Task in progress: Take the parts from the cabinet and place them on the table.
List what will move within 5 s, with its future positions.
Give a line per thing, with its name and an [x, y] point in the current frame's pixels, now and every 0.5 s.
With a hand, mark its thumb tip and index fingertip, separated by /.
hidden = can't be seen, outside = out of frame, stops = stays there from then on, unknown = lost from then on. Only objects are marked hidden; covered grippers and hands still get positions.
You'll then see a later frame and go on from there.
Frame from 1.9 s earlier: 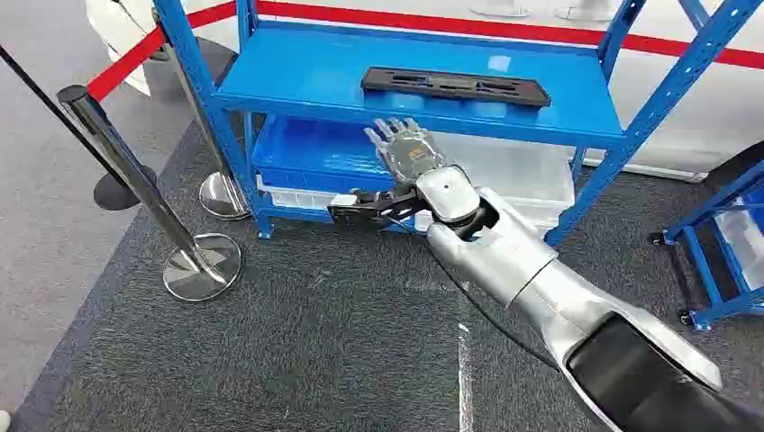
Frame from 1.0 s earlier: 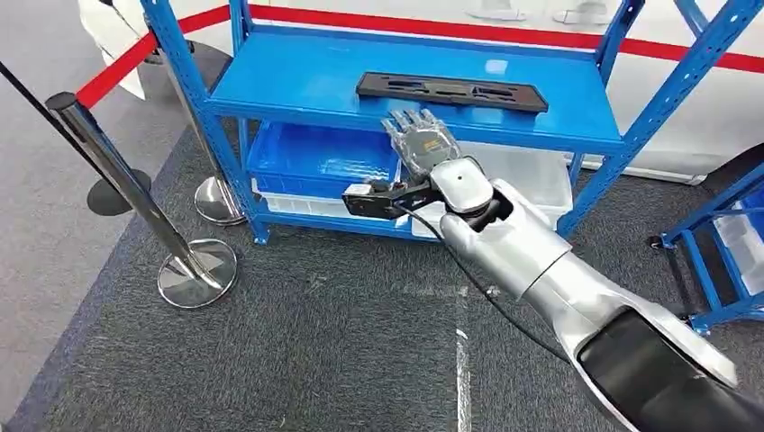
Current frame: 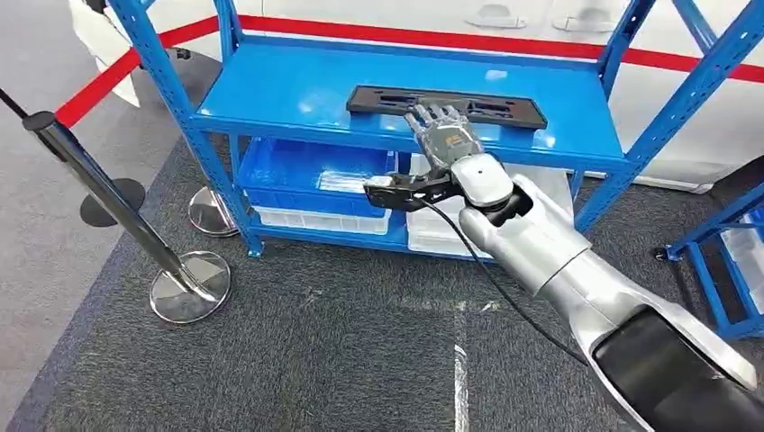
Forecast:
black license plate holder: [446, 107] [434, 116] [436, 128] [434, 140] [432, 147] [430, 155] [434, 162] [442, 171] [450, 179] [452, 185] [453, 192]
right robot hand: [415, 140]/[406, 115] [424, 141]/[417, 116] [418, 141]/[409, 116] [423, 146]/[416, 121] [426, 159]/[418, 134] [429, 171]/[420, 147] [429, 177]/[421, 153] [429, 177]/[421, 153] [429, 177]/[420, 153] [430, 187]/[423, 164] [432, 198]/[425, 176]

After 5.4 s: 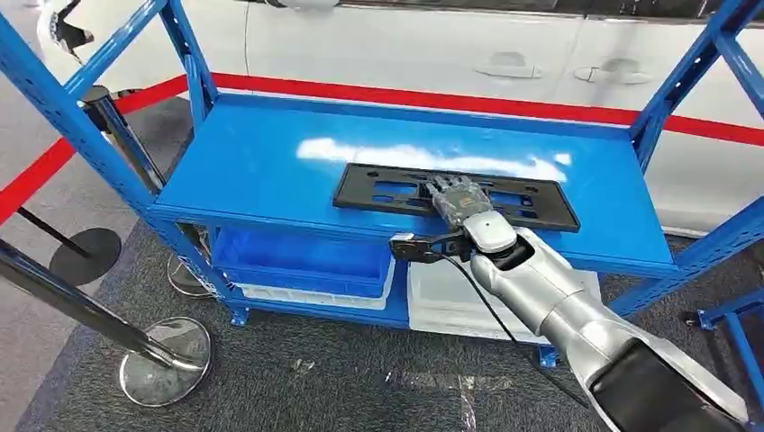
black license plate holder: [455, 197] [452, 205] [449, 211] [449, 211] [421, 163] [383, 117] [340, 94] [336, 92] [342, 98] [350, 104] [353, 104]
right robot hand: [433, 206]/[427, 185] [439, 215]/[435, 196] [444, 222]/[442, 205] [443, 221]/[441, 204] [416, 174]/[410, 154] [388, 133]/[376, 109] [367, 120]/[347, 90] [366, 120]/[345, 89] [373, 126]/[353, 95] [381, 134]/[361, 101] [384, 135]/[363, 103]

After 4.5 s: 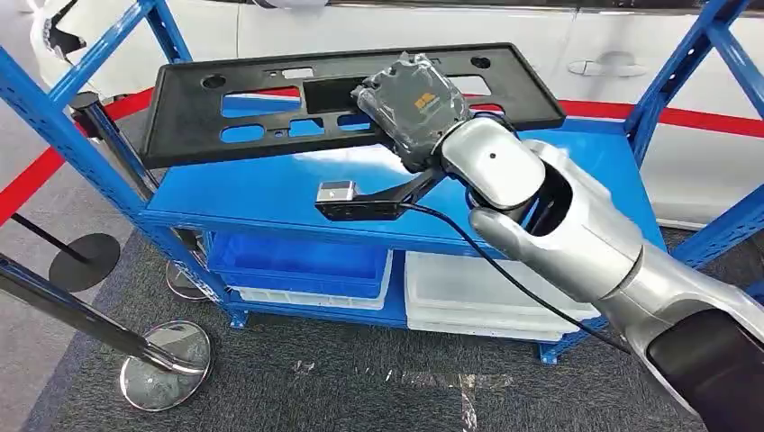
black license plate holder: [350, 104] [353, 104] [356, 106] [364, 110] [369, 113] [364, 114] [366, 116] [362, 119] [362, 118] [364, 122] [367, 124]
right robot hand: [381, 134]/[361, 101] [384, 135]/[363, 103] [387, 136]/[365, 104] [394, 140]/[373, 109] [396, 143]/[376, 112] [393, 144]/[372, 113] [393, 146]/[372, 115] [389, 149]/[369, 118] [387, 147]/[366, 116] [389, 150]/[369, 119] [391, 153]/[371, 122]

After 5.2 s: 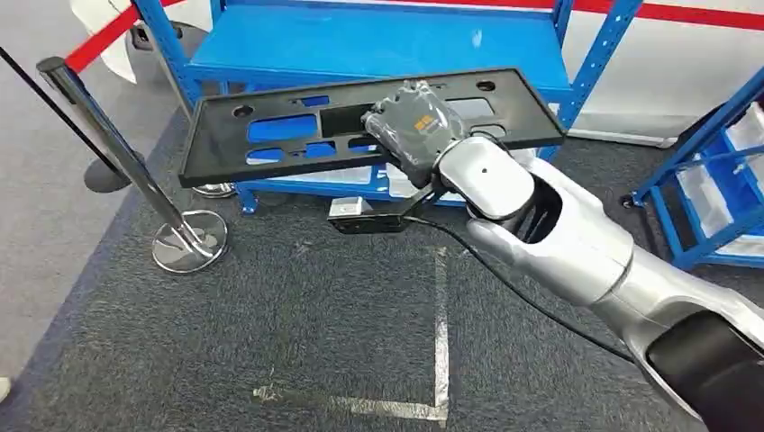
black license plate holder: [369, 125] [372, 131] [378, 131] [383, 135] [394, 135] [396, 140] [403, 140] [401, 144] [399, 140] [400, 137] [414, 122]
right robot hand: [392, 154]/[371, 123] [393, 160]/[372, 129] [398, 160]/[378, 129] [402, 163]/[382, 133] [408, 163]/[389, 134] [409, 169]/[389, 140] [413, 170]/[394, 142] [411, 174]/[393, 146] [408, 170]/[390, 143] [407, 167]/[389, 139] [418, 152]/[400, 124]

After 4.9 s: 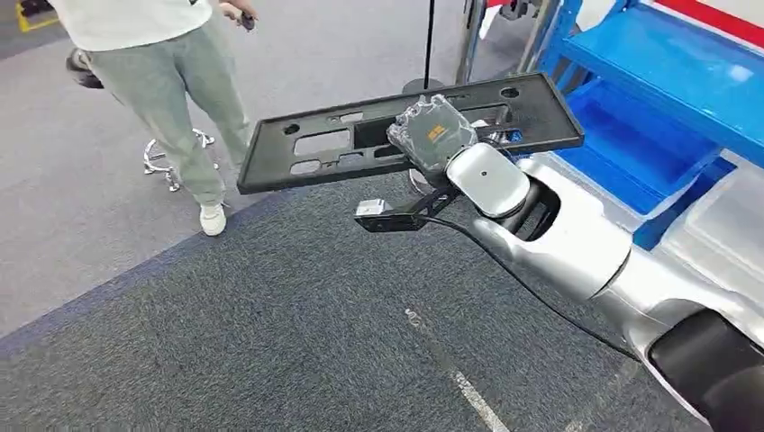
black license plate holder: [408, 131] [439, 83] [464, 45] [466, 47] [468, 49] [471, 49] [477, 46] [484, 50] [490, 61] [492, 66] [494, 70]
right robot hand: [413, 161]/[395, 134] [439, 116]/[420, 86] [460, 80]/[441, 48] [460, 81]/[441, 50] [460, 82]/[441, 51] [460, 82]/[442, 52] [464, 78]/[446, 48] [469, 83]/[451, 52] [476, 93]/[458, 64] [477, 97]/[459, 68] [478, 101]/[460, 72]

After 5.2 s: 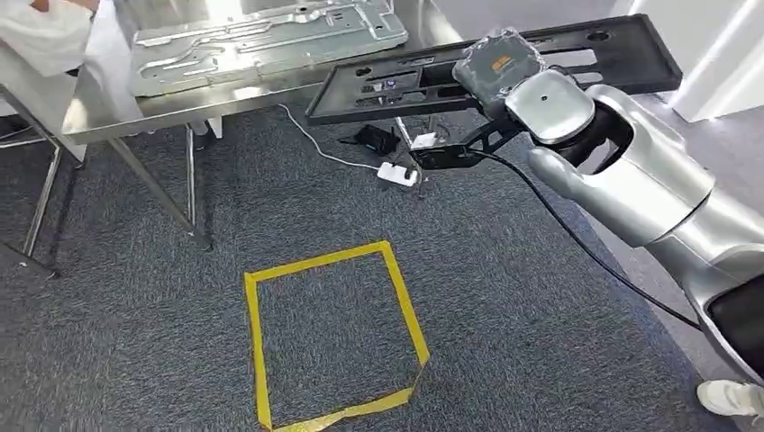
black license plate holder: [494, 72] [493, 72] [494, 73] [497, 75] [493, 69] [469, 58] [441, 47] [433, 49] [437, 55] [440, 63] [444, 72]
right robot hand: [479, 103]/[461, 74] [478, 104]/[460, 76] [479, 106]/[462, 78] [483, 108]/[465, 80] [480, 104]/[462, 75] [459, 93]/[441, 63] [435, 81]/[416, 49] [426, 83]/[407, 51] [430, 90]/[411, 59] [433, 97]/[415, 68] [436, 106]/[419, 77]

